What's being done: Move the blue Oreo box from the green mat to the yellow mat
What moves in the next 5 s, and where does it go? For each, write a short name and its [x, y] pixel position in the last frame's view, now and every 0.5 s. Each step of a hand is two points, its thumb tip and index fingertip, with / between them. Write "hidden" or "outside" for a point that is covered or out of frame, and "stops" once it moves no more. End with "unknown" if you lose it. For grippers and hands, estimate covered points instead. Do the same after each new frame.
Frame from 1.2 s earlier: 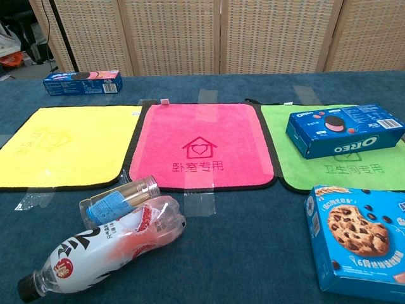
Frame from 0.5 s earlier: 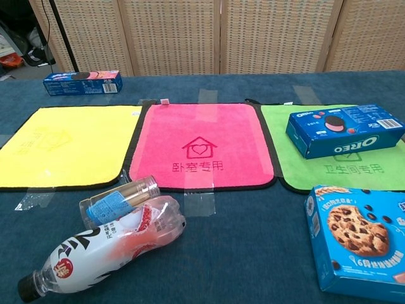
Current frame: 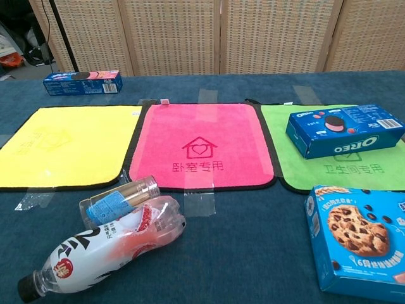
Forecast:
blue Oreo box: [346, 131] [346, 131] [330, 133] [289, 139] [240, 152] [219, 157] stops
left robot hand: outside outside outside outside outside outside outside outside outside [199, 117]/[244, 82] [241, 140]/[273, 129]
right robot hand: outside outside [392, 122]/[366, 111] [356, 123]/[321, 114] [301, 129]/[270, 119] [270, 121]/[246, 108] [310, 83]/[299, 45] [343, 57]/[342, 0] outside outside outside

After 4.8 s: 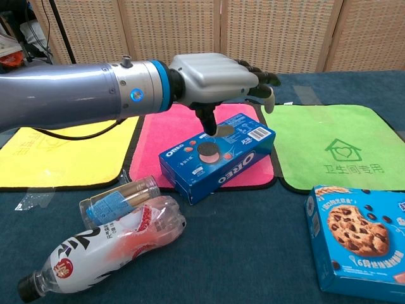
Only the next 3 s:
blue Oreo box: [216, 157] [216, 157] [212, 152] [175, 139] [129, 135] [81, 134] [49, 134]
left robot hand: [233, 129]/[269, 111] [254, 157]/[278, 155] [234, 159]/[255, 158] [190, 150]/[210, 148] [145, 138]/[165, 136] [95, 130]/[116, 126] [67, 111]/[93, 85]

